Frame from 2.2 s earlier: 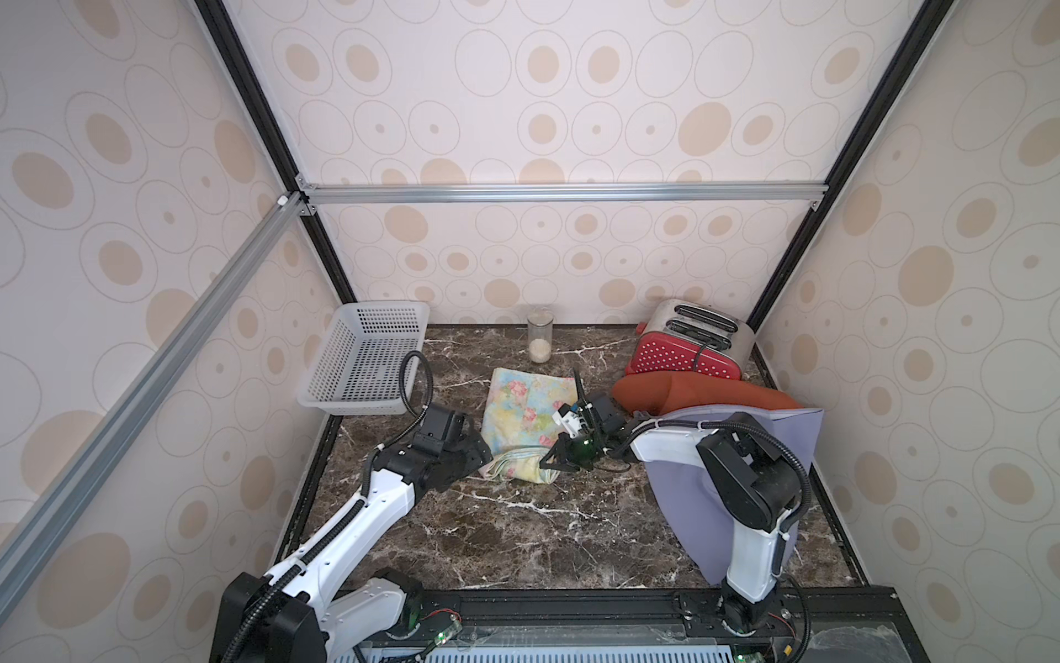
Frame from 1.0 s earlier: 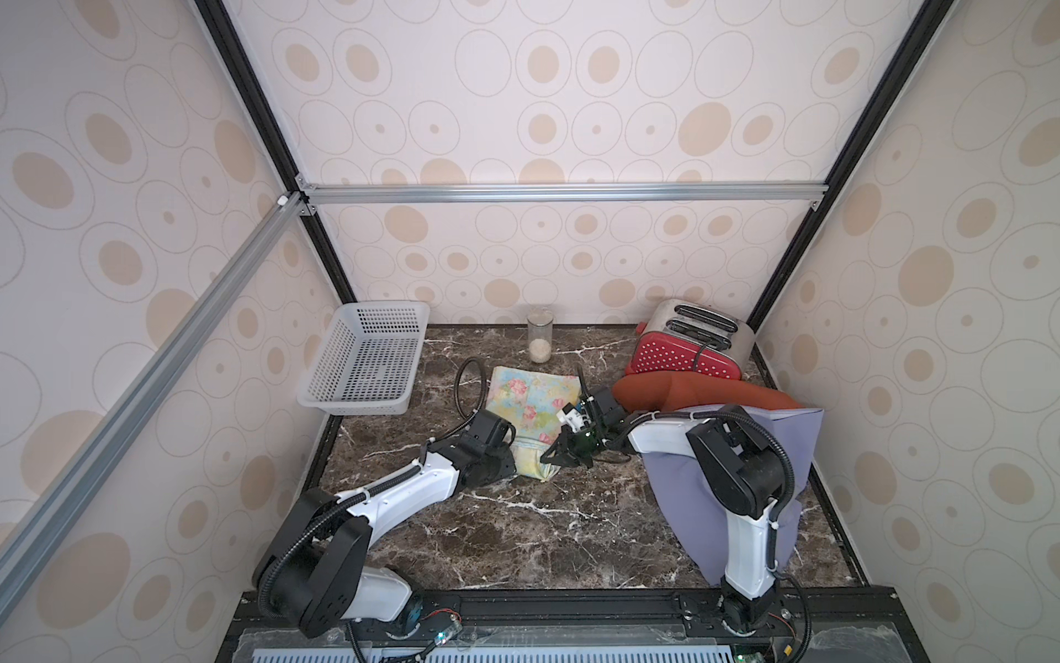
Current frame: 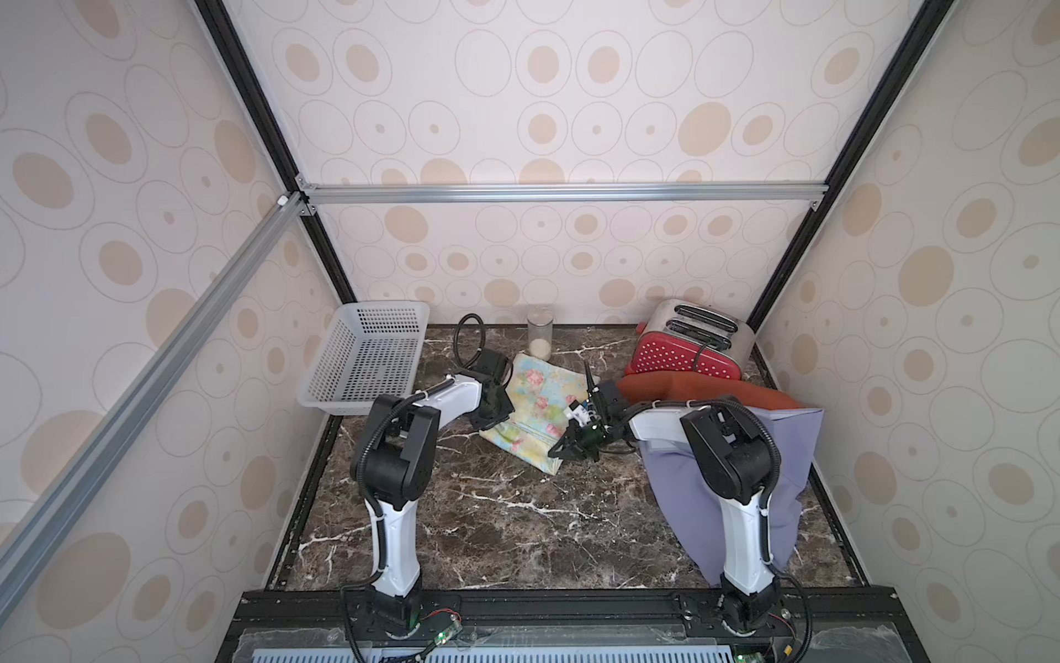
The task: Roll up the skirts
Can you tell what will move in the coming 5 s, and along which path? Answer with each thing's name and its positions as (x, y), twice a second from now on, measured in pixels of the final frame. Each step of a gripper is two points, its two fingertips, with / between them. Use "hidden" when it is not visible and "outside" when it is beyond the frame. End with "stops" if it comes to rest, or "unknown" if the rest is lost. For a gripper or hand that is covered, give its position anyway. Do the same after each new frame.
robot's left gripper: (493, 421)/(500, 417) (484, 415)/(497, 409) (497, 419)/(514, 412) (506, 428)/(515, 424) (509, 420)/(520, 416) (511, 421)/(523, 417) (512, 421)/(524, 418) (506, 419)/(522, 412) (467, 421)/(499, 399) (471, 447)/(502, 425) (489, 427)/(492, 426)
robot's right gripper: (550, 455)/(550, 455) (551, 453)/(553, 455) (551, 453)/(553, 454) (549, 451)/(553, 454) (580, 439)/(592, 439) (553, 476)/(562, 446) (547, 457)/(553, 428) (547, 447)/(547, 445) (534, 461)/(535, 461) (528, 468)/(528, 467) (539, 467)/(540, 466)

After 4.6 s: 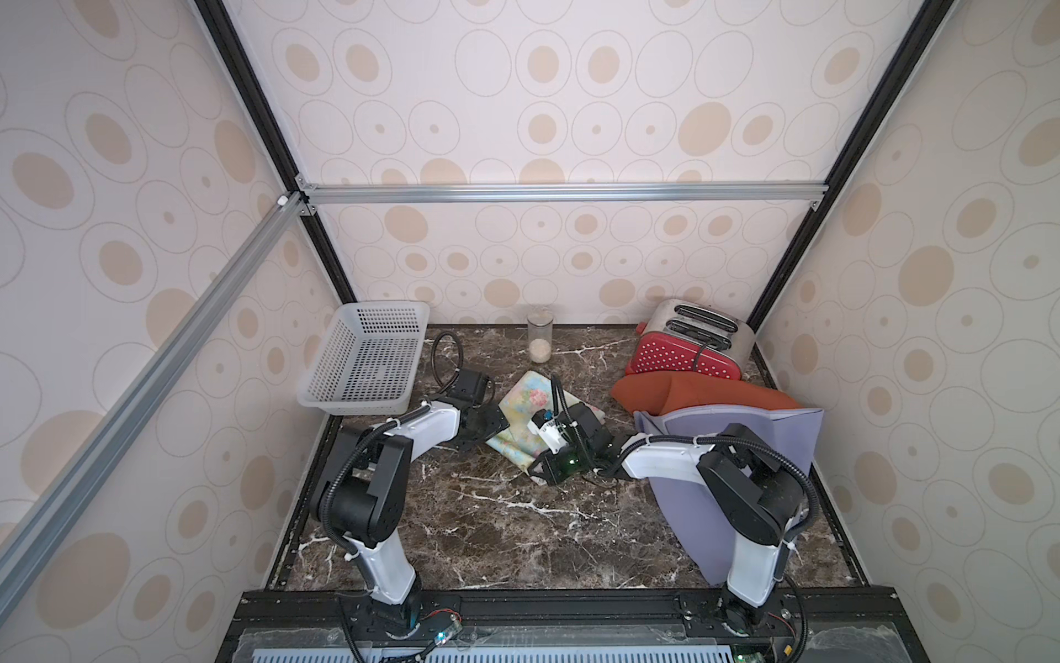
pastel floral skirt: (542, 424) (543, 433) (547, 436) (547, 436) (547, 435) (548, 434) (552, 433) (557, 431) (558, 429) (561, 429) (573, 428)
robot's left gripper: (475, 444)/(503, 424) (489, 428)/(493, 427) (496, 422)/(506, 422) (484, 390)/(503, 387) (516, 420)/(522, 418) (527, 422)/(533, 420) (533, 419)/(539, 418) (535, 419)/(543, 418) (536, 419)/(545, 418) (526, 410)/(553, 404) (509, 404)/(544, 393)
robot's right gripper: (529, 469)/(529, 469) (542, 466)/(542, 466) (546, 474)/(547, 475) (548, 475)/(549, 476) (548, 475)/(549, 476) (548, 475)/(549, 475) (563, 471)/(579, 473) (553, 490)/(561, 466) (542, 483)/(545, 461) (544, 474)/(545, 473) (566, 467)/(567, 467)

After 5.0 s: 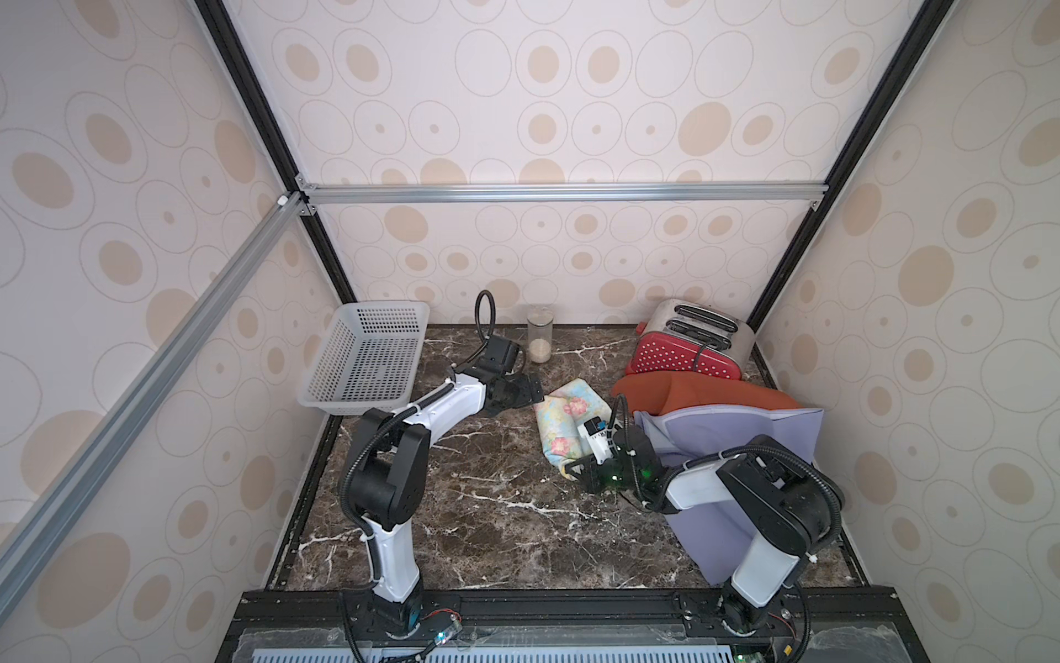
pastel floral skirt: (573, 428) (572, 434) (571, 438) (556, 439) (546, 437) (545, 435) (543, 432) (544, 431) (545, 431) (547, 434) (547, 442)
robot's left gripper: (509, 405)/(544, 393) (534, 409)/(566, 407) (550, 413)/(556, 413) (506, 426)/(508, 425) (494, 432)/(496, 432) (477, 433)/(493, 432) (474, 420)/(499, 413) (502, 436)/(537, 423) (496, 431)/(529, 416) (510, 425)/(513, 424) (499, 435)/(502, 435)

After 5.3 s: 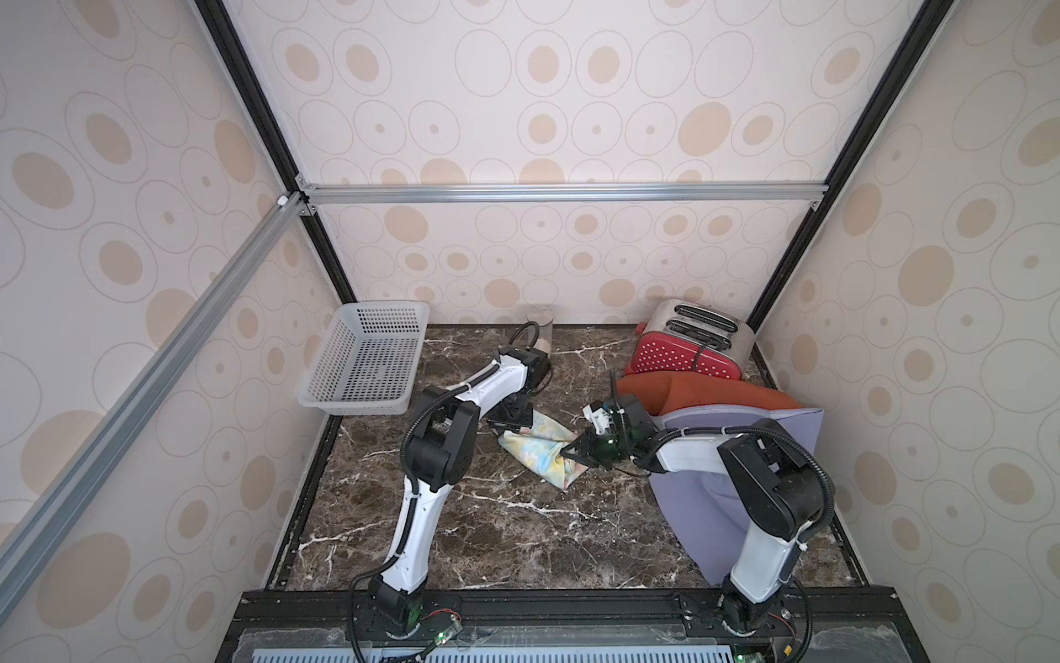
robot's left gripper: (498, 434)/(502, 435) (498, 432)/(508, 433) (462, 401)/(492, 394) (527, 431)/(557, 428) (531, 438)/(559, 433) (534, 437)/(563, 433) (529, 435)/(560, 430) (519, 433)/(550, 427) (527, 435)/(557, 426) (519, 420)/(554, 408) (521, 454)/(550, 435)
robot's right gripper: (564, 454)/(564, 454) (572, 455)/(573, 456) (579, 456)/(580, 457) (579, 455)/(579, 456) (580, 452)/(587, 457) (594, 439)/(604, 445) (561, 428)/(563, 429) (557, 425)/(558, 426) (569, 439)/(569, 439) stops

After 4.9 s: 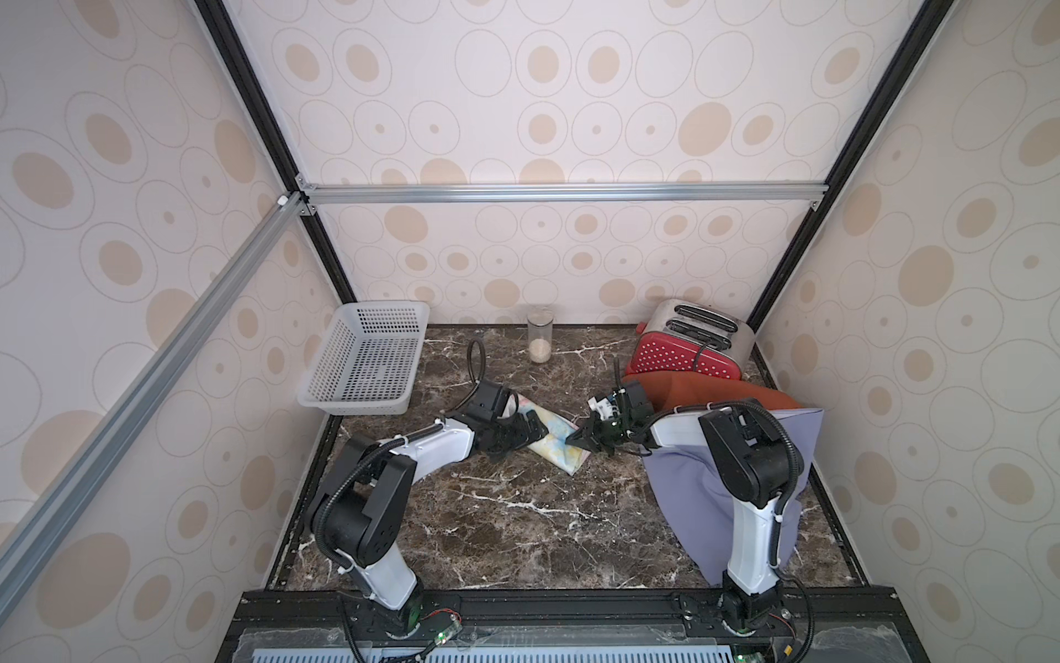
pastel floral skirt: (548, 434) (555, 426) (560, 418) (542, 402) (484, 339) (427, 315) (402, 327) (387, 332) stops
robot's left gripper: (516, 448)/(547, 431) (545, 434)/(562, 421) (553, 419)/(556, 417) (535, 398)/(539, 396) (474, 325)/(477, 322) (409, 306)/(411, 302) (388, 324)/(389, 320) (384, 340)/(386, 336) (384, 329)/(386, 326) (386, 352)/(401, 334) (360, 345)/(382, 316)
robot's right gripper: (566, 442)/(566, 442) (566, 443)/(566, 443) (567, 441)/(567, 441) (591, 446)/(594, 450) (596, 458)/(599, 462) (594, 451)/(597, 454) (591, 449)/(594, 453) (592, 450)/(594, 454) (589, 451)/(592, 454) (582, 445)/(585, 448) (590, 423)/(594, 427)

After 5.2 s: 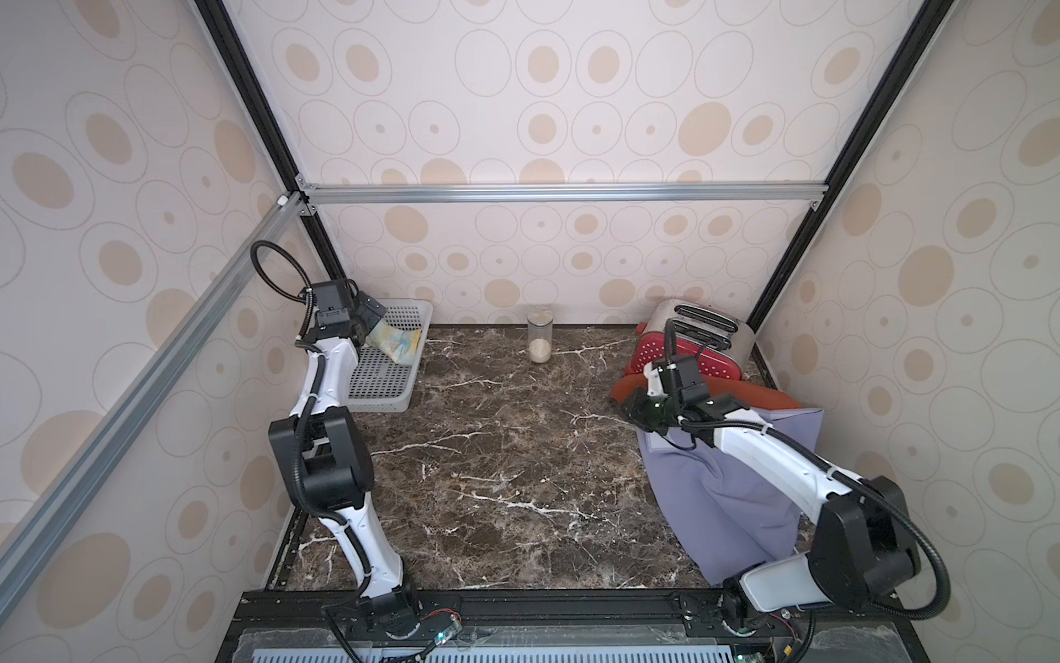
lavender skirt: (729, 481) (729, 481) (723, 479) (687, 473) (552, 452) (542, 449) (541, 449) (536, 445) (533, 430) (533, 410) (532, 411)
robot's left gripper: (351, 336)/(375, 305) (495, 369)/(536, 363) (476, 434)/(518, 437) (458, 418)/(502, 420) (418, 415)/(468, 410) (444, 439)/(468, 435) (443, 491)/(478, 474) (479, 455)/(483, 451) (468, 429)/(468, 429) (427, 472)/(457, 446) (436, 481)/(461, 459)
robot's right gripper: (616, 408)/(622, 411) (672, 435)/(697, 448) (664, 459)/(685, 468) (644, 432)/(644, 432) (527, 397)/(542, 400) (585, 427)/(607, 431) (609, 437)/(629, 449) (607, 442)/(608, 442) (601, 361)/(601, 361) (610, 356)/(627, 361) (581, 433)/(598, 441)

